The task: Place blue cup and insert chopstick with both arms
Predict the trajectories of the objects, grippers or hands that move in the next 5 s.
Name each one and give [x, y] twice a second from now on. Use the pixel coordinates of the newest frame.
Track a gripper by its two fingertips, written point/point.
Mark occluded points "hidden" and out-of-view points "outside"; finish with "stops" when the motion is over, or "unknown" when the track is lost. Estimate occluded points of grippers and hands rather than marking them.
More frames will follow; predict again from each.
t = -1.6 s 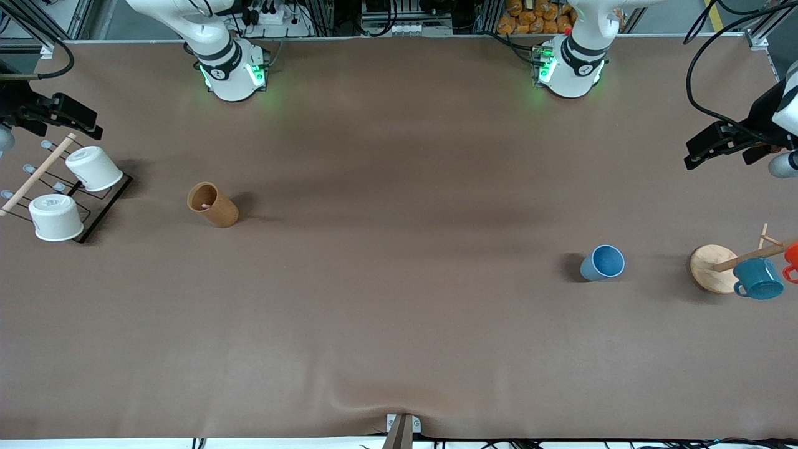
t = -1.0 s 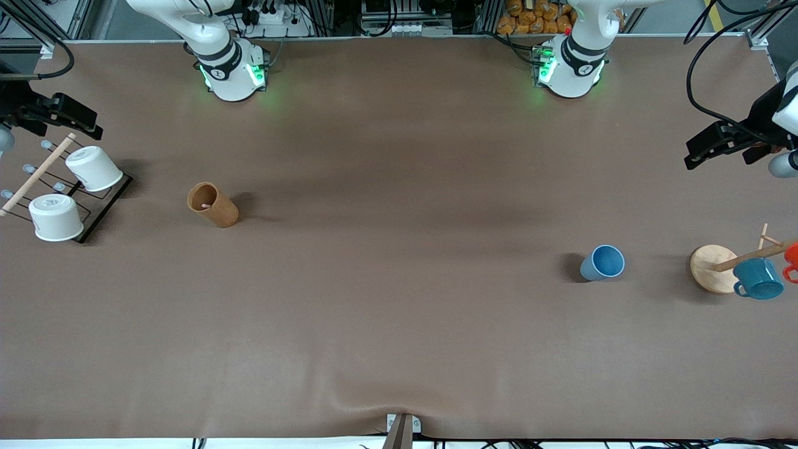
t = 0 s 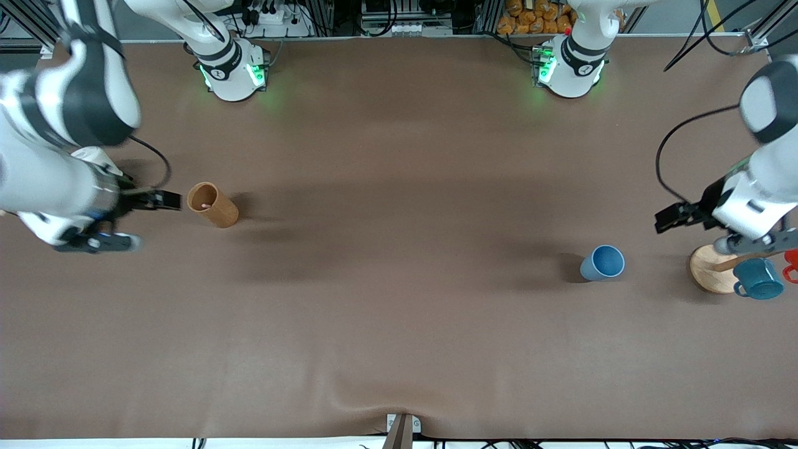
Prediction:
blue cup: [602, 263] [602, 263] [602, 263] [593, 264] [584, 265] [530, 254] [463, 230] [416, 215] [397, 213] stops
pink chopstick: [214, 211] hidden hidden hidden hidden hidden hidden hidden [200, 184] [241, 198] [301, 205]
robot's left gripper: [659, 230]/[702, 226] [626, 253]/[664, 250] [614, 261]/[649, 259] [610, 263]/[631, 261] [604, 264]/[606, 264] [548, 259]/[550, 259] [469, 229]/[471, 229] [423, 209]/[425, 209] [408, 210]/[411, 209] [402, 216]/[429, 207] [466, 226]/[504, 207]
robot's right gripper: [133, 206]/[177, 205] [184, 210]/[223, 206] [190, 204]/[228, 200] [190, 204]/[221, 200] [194, 205]/[214, 203] [201, 205]/[206, 205] [199, 204]/[204, 203] [180, 184]/[185, 184] [158, 165]/[163, 164] [195, 178]/[199, 176] [285, 191]/[290, 189]

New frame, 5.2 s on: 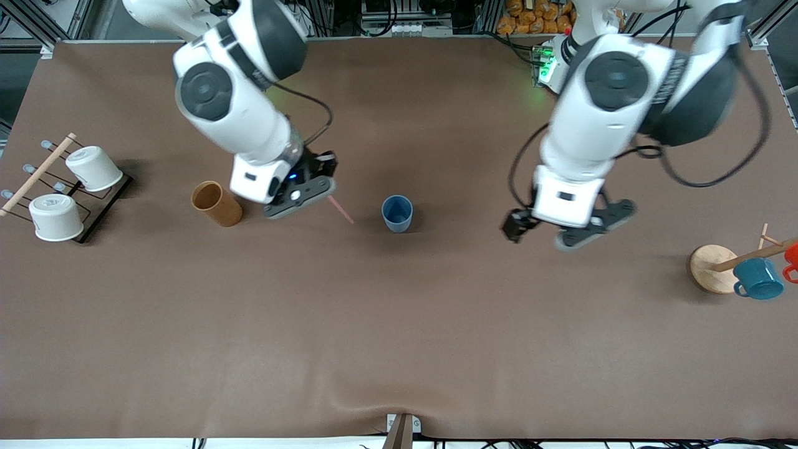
pink chopstick: [338, 206] [369, 191] [381, 194] [388, 199] [389, 206] [387, 208] [380, 210] stops
robot's left gripper: [514, 238]/[553, 218] [607, 247]/[650, 229] [642, 243]/[688, 228] [669, 223]/[716, 211] [675, 209]/[723, 196] [711, 176]/[765, 168] [718, 164]/[773, 158] stops
robot's right gripper: [319, 188]/[323, 186] [355, 167]/[359, 166] [373, 164]/[378, 162] [376, 180]/[380, 178] [376, 187]/[380, 186] [361, 200]/[380, 195] [275, 190]/[317, 182] [119, 187]/[162, 178] [41, 129]/[90, 127] [27, 126]/[81, 126] [25, 128]/[79, 128]

